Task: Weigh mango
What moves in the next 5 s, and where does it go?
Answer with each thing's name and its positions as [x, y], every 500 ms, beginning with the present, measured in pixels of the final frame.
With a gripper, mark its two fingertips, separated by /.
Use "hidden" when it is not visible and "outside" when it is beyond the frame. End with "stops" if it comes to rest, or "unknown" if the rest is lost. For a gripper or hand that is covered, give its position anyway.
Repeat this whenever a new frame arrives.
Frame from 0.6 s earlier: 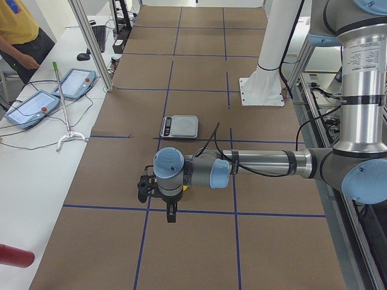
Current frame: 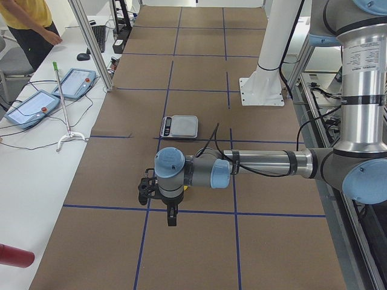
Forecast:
yellow mango: [176, 186] [176, 186] [176, 186] [176, 186] [176, 186] [176, 186] [175, 186] [174, 187] [177, 159] [180, 131] [181, 127]
black robot gripper: [172, 225]/[172, 220] [167, 215]/[167, 209] [162, 204]/[162, 199] [160, 197]/[160, 192] [163, 196]/[163, 190] [165, 195]/[165, 188] [167, 195]/[167, 187] [168, 195]/[169, 186] [173, 166]/[173, 158] [177, 137]/[177, 129] [178, 133]/[178, 126]

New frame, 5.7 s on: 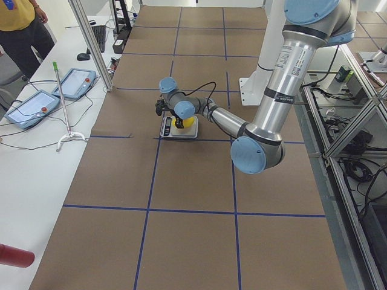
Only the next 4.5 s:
black robot gripper: [180, 127]/[180, 121] [177, 127]/[177, 121] [174, 127]/[175, 121] [170, 135]/[171, 128] [162, 186]/[163, 181] [161, 209]/[163, 204] [165, 220]/[166, 215] stops

